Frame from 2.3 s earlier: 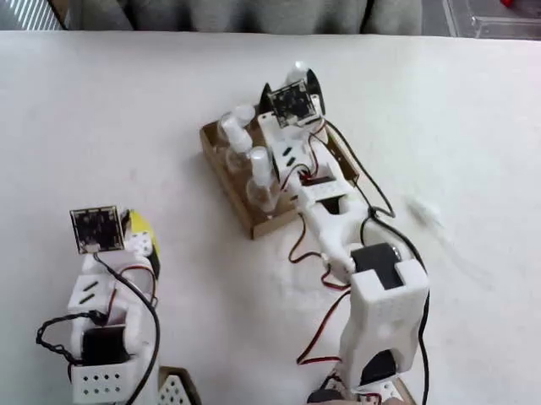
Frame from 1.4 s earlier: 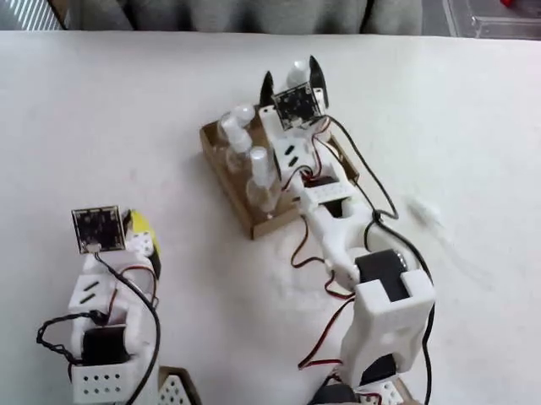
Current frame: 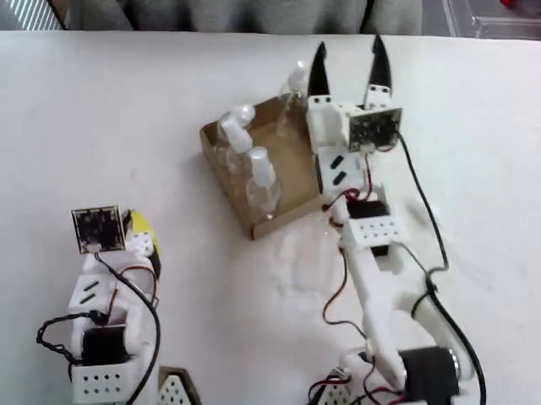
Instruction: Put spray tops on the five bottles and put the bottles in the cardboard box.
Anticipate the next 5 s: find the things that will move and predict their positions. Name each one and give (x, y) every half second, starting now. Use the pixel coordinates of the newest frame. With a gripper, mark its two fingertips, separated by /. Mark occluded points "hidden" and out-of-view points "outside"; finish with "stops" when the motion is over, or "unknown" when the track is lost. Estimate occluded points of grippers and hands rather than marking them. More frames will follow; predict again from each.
left gripper: (128, 210)/(133, 210) (128, 210)/(133, 210) (129, 213)/(134, 213) (129, 215)/(134, 215) (130, 216)/(135, 216) (130, 217)/(135, 217) (130, 217)/(135, 217) (130, 217)/(135, 217) (127, 217)/(133, 217) (109, 221)/(114, 221) (106, 224)/(112, 223)
right gripper: (322, 41)/(377, 35) (387, 99)/(428, 99) (393, 173)/(418, 176) (391, 232)/(410, 233) (405, 223)/(428, 225) (409, 212)/(434, 211) (411, 212)/(429, 209) (415, 208)/(431, 206) (348, 218)/(365, 213) (233, 265)/(247, 255) (217, 270)/(233, 259)

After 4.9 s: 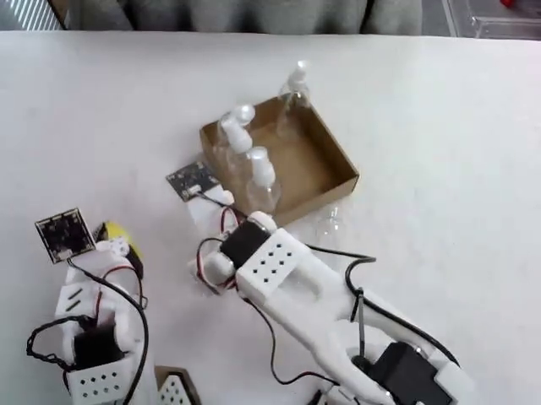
left gripper: (103, 223)/(108, 222) (120, 229)/(125, 229) (139, 232)/(144, 231) (156, 232)/(171, 231) (162, 231)/(183, 229) (162, 233)/(182, 231) (184, 244)/(206, 243) (195, 248)/(225, 245) (199, 252)/(233, 252) (199, 256)/(241, 255) (196, 261)/(246, 259)
right gripper: (201, 274)/(215, 263) (281, 254)/(304, 243) (317, 232)/(344, 225) (318, 224)/(349, 219) (314, 230)/(346, 224) (314, 239)/(345, 230) (317, 245)/(348, 234) (312, 248)/(347, 238) (313, 246)/(348, 238) stops

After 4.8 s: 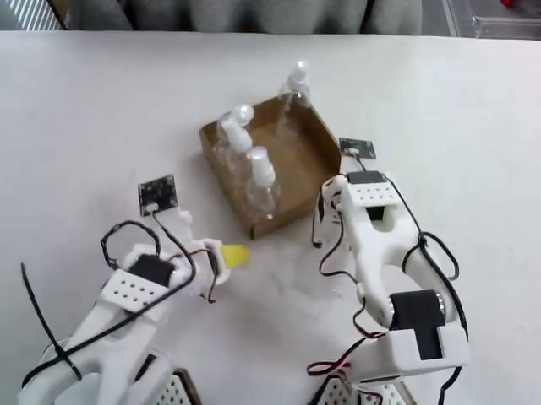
white spray top with tube: (232, 285) (232, 285) (215, 289) (203, 289) (195, 286) (191, 280) (186, 280) stops
clear plastic bottle: (319, 256) (320, 256) (320, 256) (320, 256) (320, 256) (320, 256) (331, 252) (336, 251) stops
left gripper: (196, 257)/(249, 252) (196, 266)/(243, 268) (193, 264)/(208, 267) (193, 266)/(238, 276) (192, 261)/(239, 272) (191, 251)/(215, 256) (192, 251)/(208, 254) stops
right gripper: (317, 245)/(348, 237) (318, 245)/(348, 237) (318, 245)/(348, 237) (318, 245)/(348, 237) (318, 245)/(348, 237) (318, 245)/(348, 237) (328, 241)/(359, 236) (335, 232)/(366, 235) (336, 226)/(367, 235) stops

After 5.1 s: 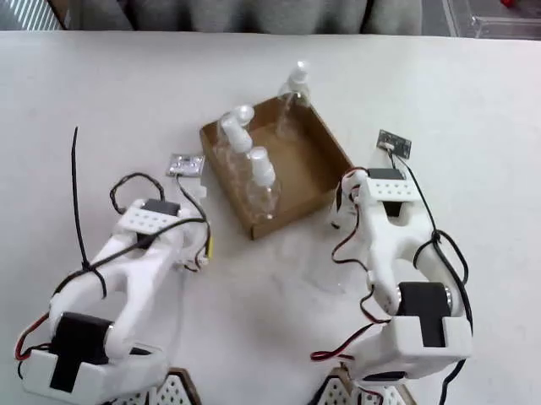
white spray top with tube: (185, 280) (176, 277) (164, 245) (148, 170) (131, 94) (165, 113) (199, 132) (228, 149) (242, 165) (258, 185) (258, 192)
clear plastic bottle: (335, 249) (342, 230) (332, 221) (296, 227) (260, 232) stops
left gripper: (194, 251)/(209, 256) (186, 249)/(201, 254) (165, 219)/(185, 219) (127, 145)/(154, 135) (88, 71)/(123, 51) (127, 87)/(164, 75) (167, 104)/(205, 98) (201, 120)/(239, 120) (223, 142)/(257, 145) (247, 168)/(276, 171) (249, 175)/(276, 179)
right gripper: (334, 224)/(363, 235) (341, 203)/(369, 215) (327, 196)/(354, 203) (282, 212)/(311, 206) (237, 229)/(267, 208) (236, 228)/(267, 208) (236, 228)/(267, 208) (236, 228)/(266, 208) (236, 228)/(267, 207) (237, 227)/(270, 207) (240, 226)/(274, 206)

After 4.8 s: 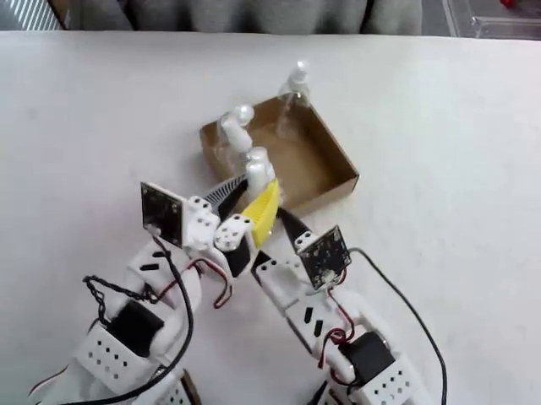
white spray top with tube: (258, 192) (259, 193) (263, 208) (299, 187) (302, 186) (305, 185) (308, 185) (308, 191) (309, 197) (341, 181) (358, 170)
clear plastic bottle: (262, 233) (266, 232) (266, 232) (296, 214) (294, 214) (293, 214) (290, 214) (283, 213) (276, 212) (306, 186) (328, 167)
clear bottle with spray top: (263, 186) (263, 186) (263, 186) (263, 186) (263, 186) (263, 186) (263, 186) (263, 186) (263, 186) (267, 173) (261, 180)
left gripper: (249, 175)/(276, 178) (249, 176)/(276, 181) (250, 186)/(301, 211) (206, 202)/(260, 219) (229, 209)/(265, 222) (252, 216)/(270, 225) (271, 224)/(275, 229) (273, 237)/(277, 240) (275, 249)/(280, 251) (270, 251)/(276, 254) (188, 234)/(194, 235)
right gripper: (238, 227)/(271, 207) (243, 224)/(278, 206) (243, 224)/(276, 205) (276, 196)/(315, 184) (276, 194)/(317, 186) (277, 192)/(319, 189) (278, 191)/(320, 191) (276, 192)/(319, 195) (275, 192)/(319, 199) (316, 165)/(353, 164) (334, 154)/(372, 149)

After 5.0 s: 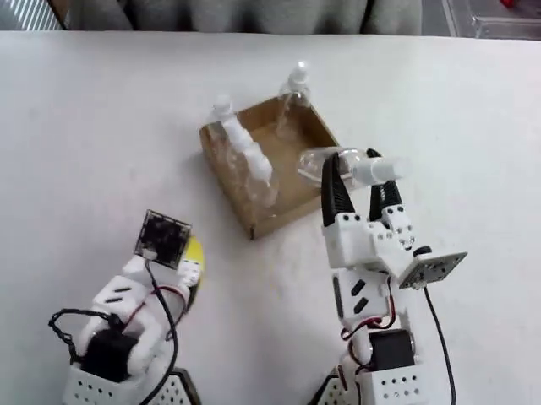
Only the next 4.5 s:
white spray top with tube: (358, 170) (351, 150) (336, 126) (326, 119) (323, 116) (321, 114) stops
clear plastic bottle: (328, 167) (325, 155) (322, 145) (316, 141) (314, 138) (312, 137) stops
left gripper: (188, 234)/(194, 235) (159, 243)/(165, 244) stops
right gripper: (334, 154)/(372, 149) (324, 137)/(370, 139) (312, 125)/(354, 122) (303, 120)/(342, 116) (300, 118)/(338, 113) (299, 116)/(336, 110) stops

